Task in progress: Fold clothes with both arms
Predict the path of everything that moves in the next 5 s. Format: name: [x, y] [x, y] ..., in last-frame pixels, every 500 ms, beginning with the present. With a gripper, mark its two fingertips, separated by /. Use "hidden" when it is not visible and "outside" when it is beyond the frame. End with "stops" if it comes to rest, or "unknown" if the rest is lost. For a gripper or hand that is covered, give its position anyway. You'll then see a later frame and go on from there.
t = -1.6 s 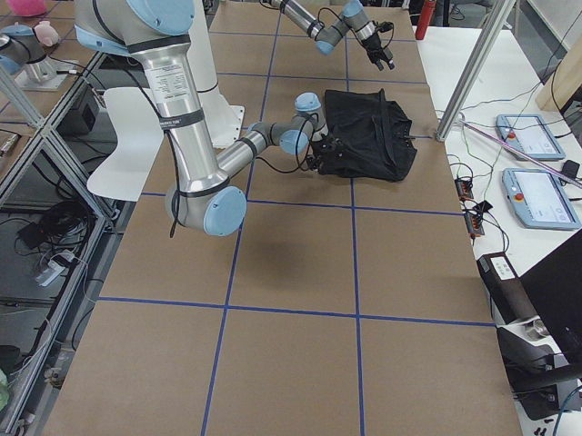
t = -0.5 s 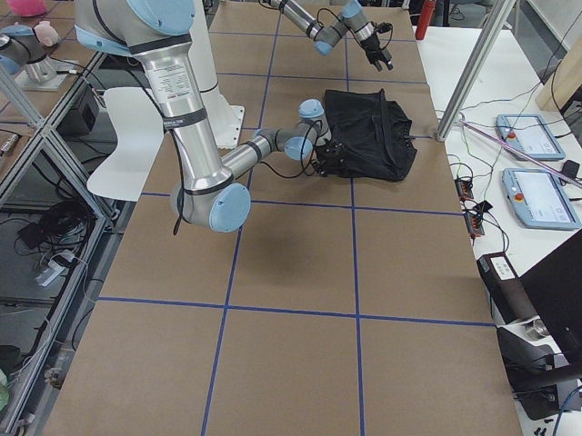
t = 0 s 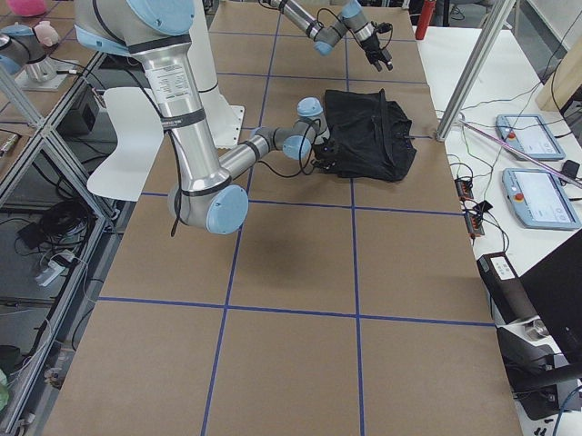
black garment: [366, 135] [345, 142] [324, 149] [305, 152] [305, 152] [305, 152] [305, 152] [307, 150] [320, 140] [333, 136] [343, 138]
robot's left gripper: [380, 70]/[390, 69] [380, 70]/[390, 69] [378, 70]/[388, 68] [363, 74]/[371, 72] [327, 84]/[335, 86] [315, 97]/[321, 101] [316, 104]/[321, 108] [323, 104]/[323, 104] [339, 94]/[339, 94] [381, 97]/[381, 97] [402, 99]/[404, 101]
robot's right gripper: [331, 170]/[331, 171] [315, 170]/[314, 170] [262, 155]/[261, 155] [230, 140]/[222, 142] [267, 125]/[247, 130] [307, 125]/[287, 134] [316, 130]/[296, 139] [318, 133]/[299, 142] [323, 139]/[306, 151] [322, 145]/[307, 158] [322, 144]/[307, 157]

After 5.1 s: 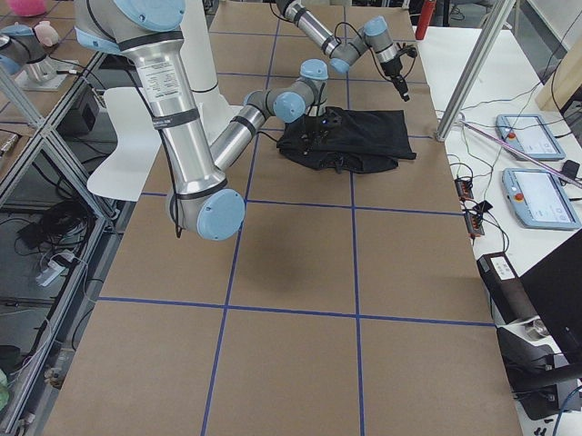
black garment: [345, 138] [345, 138] [345, 138] [345, 138] [345, 138] [345, 138] [342, 139] [339, 141] [336, 142] stops
robot's left gripper: [403, 97]/[406, 100] [381, 79]/[384, 81] [362, 65]/[364, 66] [358, 63]/[360, 65] stops
robot's right gripper: [322, 144]/[307, 157] [325, 138]/[311, 152] [304, 127]/[297, 143] [288, 136]/[288, 146] [289, 138]/[291, 147] [292, 138]/[294, 147] [293, 144]/[293, 145] [295, 142]/[295, 142] [276, 156]/[276, 157] [280, 150]/[279, 160] [311, 139]/[310, 153]

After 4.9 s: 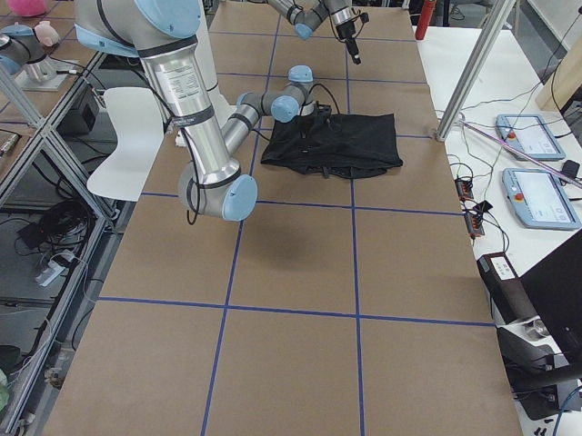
robot's right gripper: [307, 140]/[306, 154] [329, 136]/[330, 149] [331, 142]/[332, 150] [332, 147]/[332, 148] [338, 146]/[338, 147] [327, 164]/[327, 164] [328, 162]/[328, 168] [327, 146]/[322, 160] [312, 139]/[295, 150] [290, 147]/[272, 156] [283, 152]/[265, 162]

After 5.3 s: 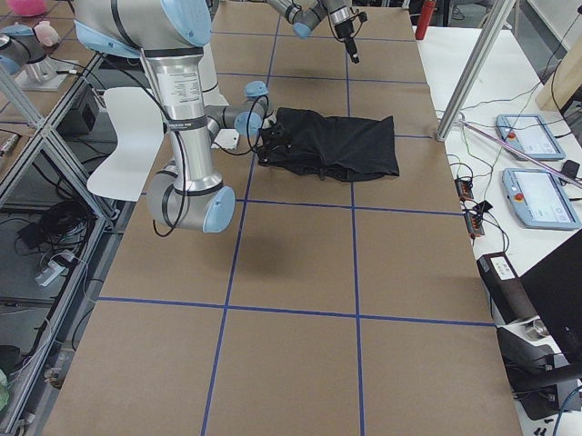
robot's left gripper: [354, 61]/[356, 63] [354, 62]/[356, 63] [353, 62]/[355, 63] [352, 61]/[355, 63] [352, 61]/[355, 62] [351, 60]/[355, 60] [332, 69]/[338, 65] [303, 89]/[310, 88] [285, 100]/[292, 101] [282, 105]/[288, 106] [281, 108]/[287, 110]
robot's right gripper: [287, 153]/[270, 164] [291, 156]/[274, 166] [291, 157]/[279, 165] [291, 157]/[281, 163] [290, 157]/[288, 158] stops

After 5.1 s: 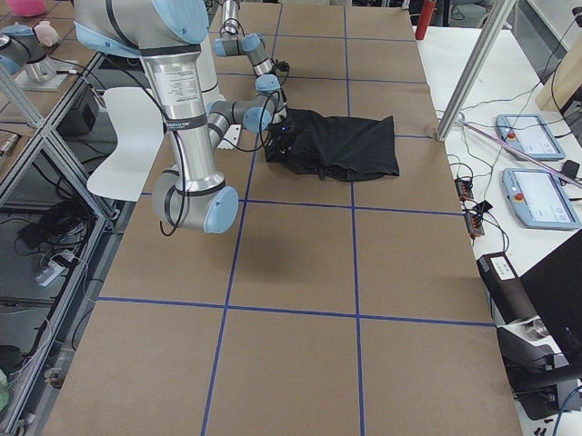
black garment: [332, 145] [332, 145] [328, 144] [324, 142] [323, 140] [333, 140] [342, 141] [351, 141] stops
robot's left gripper: [281, 109]/[286, 110] [282, 110]/[285, 111] [280, 104]/[280, 104] [265, 101]/[266, 101] [267, 89]/[267, 89] [309, 77]/[309, 77] [356, 91]/[356, 91] [379, 86]/[386, 87] [376, 78]/[386, 78] [373, 64]/[383, 63] [369, 42]/[376, 41]
robot's right gripper: [287, 155]/[286, 156] [287, 155]/[286, 156] [287, 153]/[286, 153] [284, 148]/[283, 148] [283, 141]/[282, 141] [317, 135]/[316, 136] [365, 139]/[364, 140] [396, 135]/[386, 144] [378, 117]/[363, 129] [339, 116]/[327, 126] [339, 129]/[338, 130]

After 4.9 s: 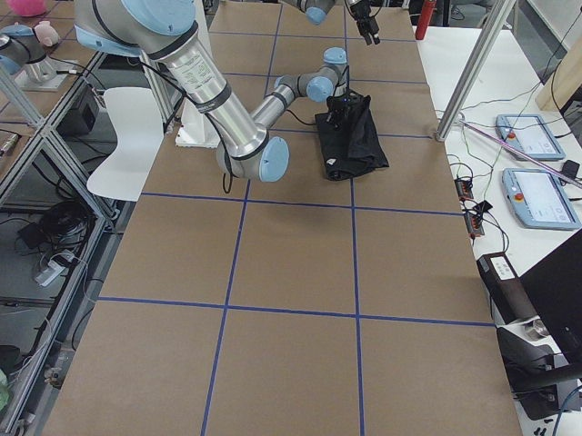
robot's left gripper: [370, 44]/[377, 44] [362, 31]/[367, 32] [356, 29]/[361, 30] [355, 26]/[359, 28] [353, 16]/[351, 23] [353, 1]/[345, 10] outside/[346, 3] outside/[345, 1] outside outside outside/[336, 0]
robot's right gripper: [337, 129]/[336, 130] [353, 129]/[353, 129] [378, 127]/[378, 127] [389, 124]/[389, 124] [386, 146]/[386, 146] [367, 199]/[367, 199] [344, 238]/[344, 247] [328, 245]/[328, 272] stops

